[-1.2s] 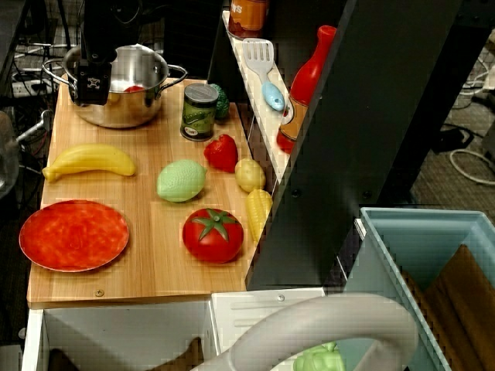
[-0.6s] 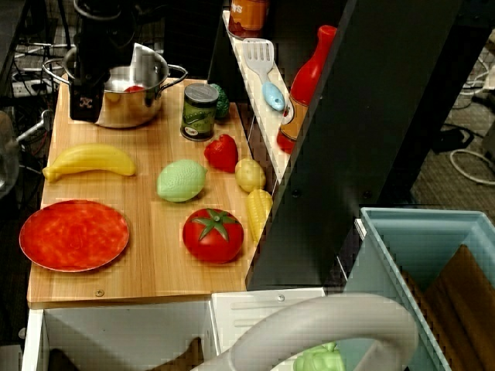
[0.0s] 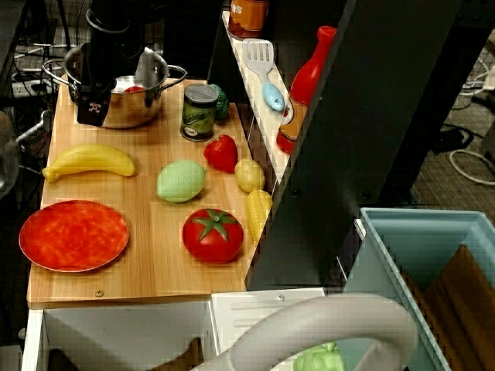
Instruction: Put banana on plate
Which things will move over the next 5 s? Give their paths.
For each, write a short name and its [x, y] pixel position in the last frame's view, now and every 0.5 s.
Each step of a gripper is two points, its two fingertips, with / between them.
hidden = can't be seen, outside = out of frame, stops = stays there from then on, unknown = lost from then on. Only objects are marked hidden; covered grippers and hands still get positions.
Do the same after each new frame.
yellow banana: [90, 160] [90, 160] [90, 160] [90, 160] [90, 160] [92, 159] [94, 158] [87, 127] [60, 102] [30, 123] [21, 140]
black robot gripper: [90, 124]/[96, 97] [88, 131]/[95, 104] [87, 137]/[94, 110] [83, 149]/[90, 121] [80, 158]/[88, 129] [89, 165]/[96, 138] [102, 175]/[107, 151] [93, 144]/[98, 122] [63, 120]/[70, 99] [30, 143]/[38, 120] [19, 162]/[27, 139]

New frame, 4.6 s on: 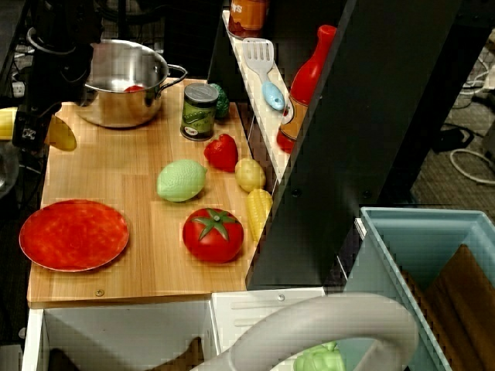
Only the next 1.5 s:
yellow banana: [27, 128] [20, 144] [15, 173] [31, 207]
black robot gripper: [26, 148]/[34, 125] [17, 165]/[26, 142] [10, 199]/[20, 174] [29, 233]/[38, 206]

